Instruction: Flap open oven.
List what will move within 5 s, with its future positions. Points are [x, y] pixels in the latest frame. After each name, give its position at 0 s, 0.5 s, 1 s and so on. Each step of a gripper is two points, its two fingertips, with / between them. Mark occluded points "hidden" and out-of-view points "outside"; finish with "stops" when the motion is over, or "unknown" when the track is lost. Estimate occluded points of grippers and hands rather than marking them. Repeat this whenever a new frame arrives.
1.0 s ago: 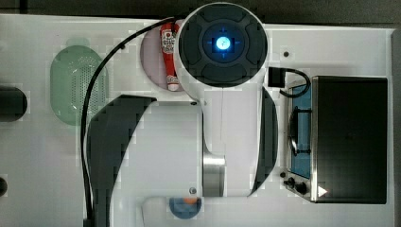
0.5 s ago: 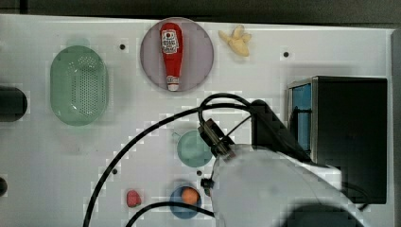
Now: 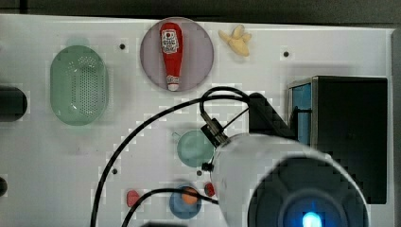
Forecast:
blue oven door with black handle: [301, 130] [301, 130] [301, 130] [301, 130] [301, 130] [301, 130] [301, 130] [293, 130] [282, 129] [271, 129] [266, 129]
gripper: [238, 165]/[221, 142] [237, 161]/[227, 150] [289, 165]/[276, 158] [319, 145]/[306, 142] [318, 140]/[307, 138] [309, 140]/[299, 139] [312, 137]/[301, 136] [304, 136]/[293, 135] [281, 131]/[271, 131] [254, 129]/[247, 130] [244, 136]/[237, 137]

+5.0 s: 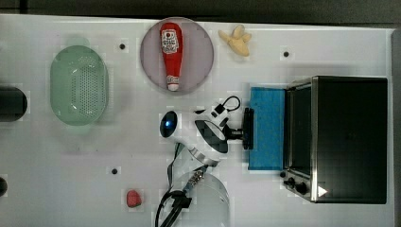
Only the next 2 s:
gripper: [244, 137]/[237, 137] [239, 128]/[231, 127] [221, 97]/[212, 90] [230, 109]/[221, 99] [241, 123]/[232, 112]

